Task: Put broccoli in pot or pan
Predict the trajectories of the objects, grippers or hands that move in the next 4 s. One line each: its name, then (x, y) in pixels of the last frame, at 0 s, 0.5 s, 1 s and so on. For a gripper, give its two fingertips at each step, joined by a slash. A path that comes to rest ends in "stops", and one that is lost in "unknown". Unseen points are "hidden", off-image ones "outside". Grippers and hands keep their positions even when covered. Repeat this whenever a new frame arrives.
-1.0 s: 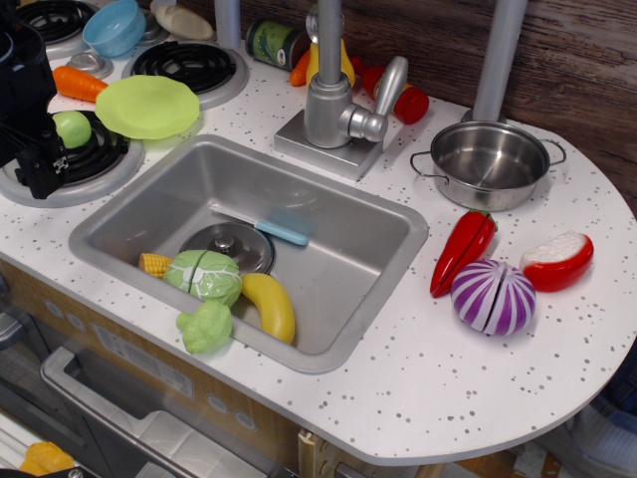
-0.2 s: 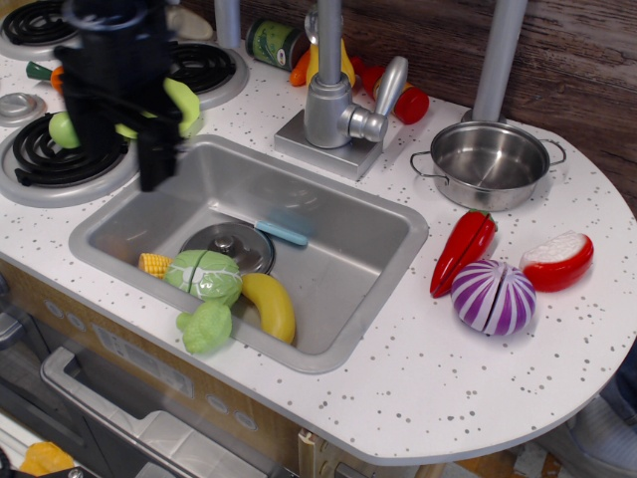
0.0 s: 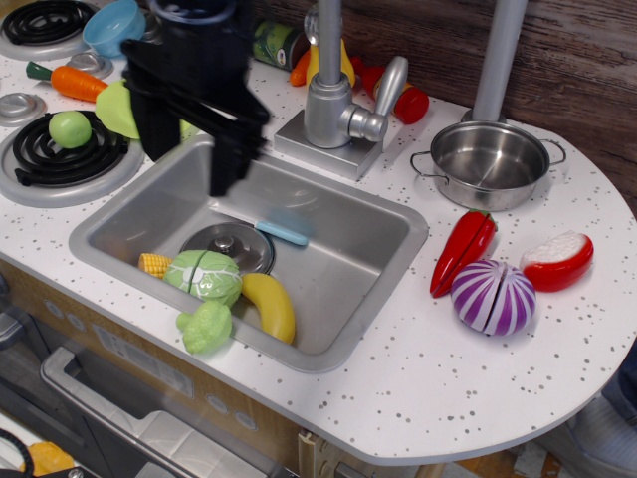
light green toy broccoli: (205, 327) (205, 327) (205, 327) (205, 327) (201, 328) (199, 312) (199, 302) (260, 206) (396, 97)
black robot gripper: (159, 159)/(219, 194) (189, 247)/(255, 282) (185, 302)/(250, 336) (170, 312)/(235, 344) (148, 326)/(214, 356) (165, 323)/(221, 346) (169, 319)/(222, 341) (231, 222)/(283, 249) (364, 110)/(413, 138)

